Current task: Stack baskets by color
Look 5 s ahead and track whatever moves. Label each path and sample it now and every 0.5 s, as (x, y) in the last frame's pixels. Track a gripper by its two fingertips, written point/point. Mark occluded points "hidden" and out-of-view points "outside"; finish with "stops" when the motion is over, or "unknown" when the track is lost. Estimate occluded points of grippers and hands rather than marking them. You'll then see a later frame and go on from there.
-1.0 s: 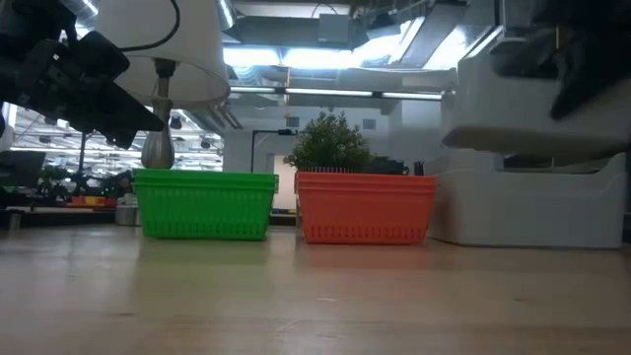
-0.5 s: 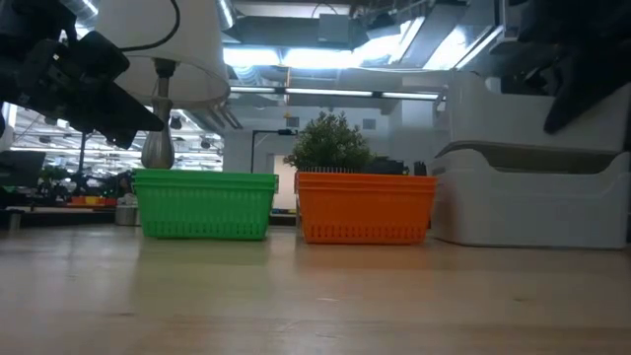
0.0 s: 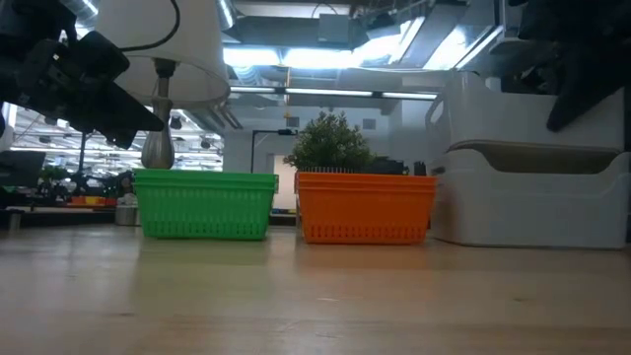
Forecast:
white plastic basket: (538, 125) (541, 139) (539, 143) (537, 154) (539, 169) (540, 179) stops
right gripper: (551, 129)/(547, 126) (556, 133)/(552, 129) (550, 137)/(547, 133) (550, 141)/(546, 134) (527, 89)/(523, 77) (505, 55)/(495, 42) (496, 73)/(465, 67) (528, 110)/(499, 101) (546, 101)/(517, 89) (558, 97)/(535, 96) (560, 97)/(538, 99)

